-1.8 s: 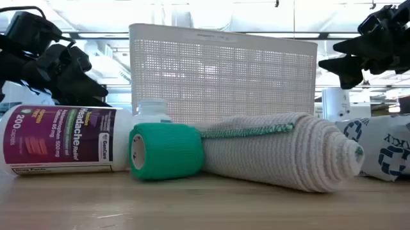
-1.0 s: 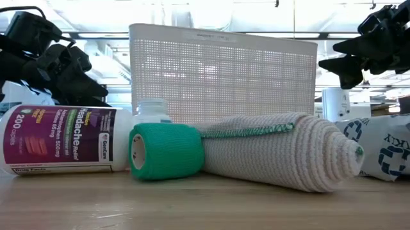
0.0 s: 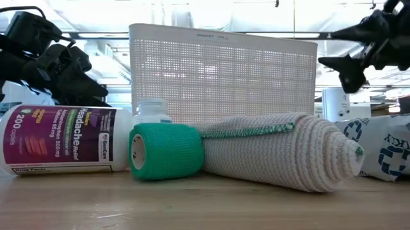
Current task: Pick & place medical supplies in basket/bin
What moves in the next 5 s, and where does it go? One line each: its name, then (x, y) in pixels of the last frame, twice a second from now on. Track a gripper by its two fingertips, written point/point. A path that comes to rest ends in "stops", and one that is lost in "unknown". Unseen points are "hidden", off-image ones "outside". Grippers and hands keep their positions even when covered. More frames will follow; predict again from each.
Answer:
amber pill bottle: hidden hidden hidden hidden hidden hidden hidden hidden hidden (370, 83) (274, 1)
robot's right gripper: (328, 37)/(318, 59) (361, 19)/(356, 52) (332, 20)/(342, 47) (402, 66)/outside outside outside outside outside outside (408, 70)/outside (246, 6)/(256, 18)

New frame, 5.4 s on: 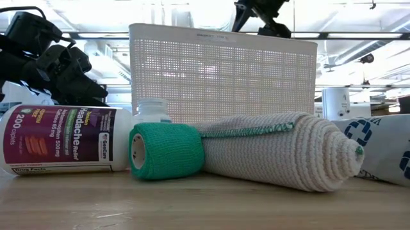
robot's left gripper: (111, 111)/(108, 98) (111, 111)/(110, 97) (111, 110)/(120, 86) (79, 102)/(82, 87) (74, 124)/(66, 120) (89, 131)/(77, 140) (87, 151)/(73, 156) (69, 142)/(62, 141) (125, 31)/(126, 22) (188, 28)/(193, 21) (166, 20)/(171, 2)
robot's right gripper: (232, 37)/(247, 49) (229, 8)/(243, 27) outside/(252, 16) (238, 1)/(252, 20) (240, 9)/(254, 27) (241, 12)/(254, 28) (241, 21)/(253, 34) (241, 25)/(253, 37) (242, 31)/(254, 40) (237, 38)/(248, 46) (238, 34)/(250, 42)

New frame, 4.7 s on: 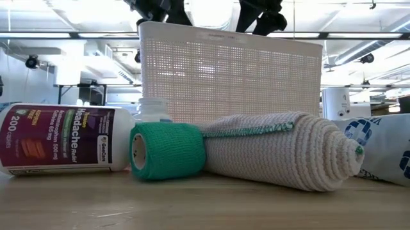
robot's left gripper: (188, 39)/(196, 30) (121, 4)/outside (12, 2)/outside outside outside outside outside outside outside outside outside
robot's right gripper: (238, 36)/(249, 44) (236, 33)/(249, 41) (232, 23)/(244, 33) outside/(257, 7) outside outside outside outside outside outside outside

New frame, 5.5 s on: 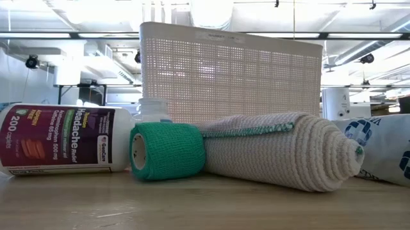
green bandage roll: (168, 151) (168, 151) (168, 151) (168, 151) (168, 151) (168, 151) (160, 149) (149, 147) (143, 146) stops
robot's left gripper: outside (181, 38)/(192, 33) outside (61, 13)/outside (38, 44)/outside (44, 46)/outside (44, 44)/outside (43, 52)/(17, 6) (53, 53)/(35, 13) (53, 69)/(37, 40) (68, 94)/(38, 93)
robot's right gripper: outside outside outside outside (338, 77)/(365, 97) (252, 48)/(270, 76) (242, 124)/(263, 130) (244, 154)/(260, 155) (197, 3)/(208, 23) outside/(236, 9) outside/(239, 9)

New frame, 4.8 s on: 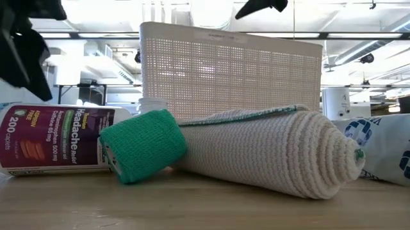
robot's left gripper: (50, 90)/(30, 76) (95, 109)/(77, 114) (93, 131)/(72, 136) (90, 145)/(78, 148) (72, 98)/(69, 97) outside (195, 38)/(201, 34) (162, 1)/outside (93, 26)/(88, 0) outside (192, 17)/outside
robot's right gripper: outside/(236, 17) outside/(250, 7) outside/(250, 10) outside/(249, 10) outside/(248, 10) outside outside outside outside outside (391, 130)/outside

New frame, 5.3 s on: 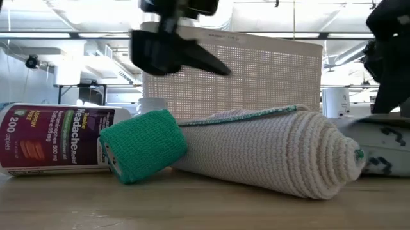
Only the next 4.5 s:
headache relief bottle with purple label: (68, 139) (68, 139) (67, 139) (67, 139) (67, 139) (59, 139) (64, 139) stops
green bandage roll: (143, 146) (143, 146) (132, 145) (126, 144) (126, 144) (113, 150) (117, 152) stops
beige elastic bandage roll: (269, 151) (269, 151) (255, 153) (247, 153) (246, 153) (228, 158) stops
white gauze packet with blue print: (373, 146) (369, 149) (358, 150) (340, 145) (334, 141) (343, 75) (223, 6) hidden hidden hidden
robot's left gripper: (230, 58)/outside (274, 90)/(325, 60) (243, 149)/(282, 147) (242, 160)/(282, 159) (243, 160)/(283, 159) (240, 120)/(289, 95) outside outside (158, 22)/(173, 20) outside
robot's right gripper: (372, 115)/(401, 147) (355, 120)/(387, 155) (330, 131)/(359, 161) (291, 108)/(312, 138) (306, 131)/(310, 136) (304, 89)/(304, 89) outside outside (254, 31)/(254, 31) outside

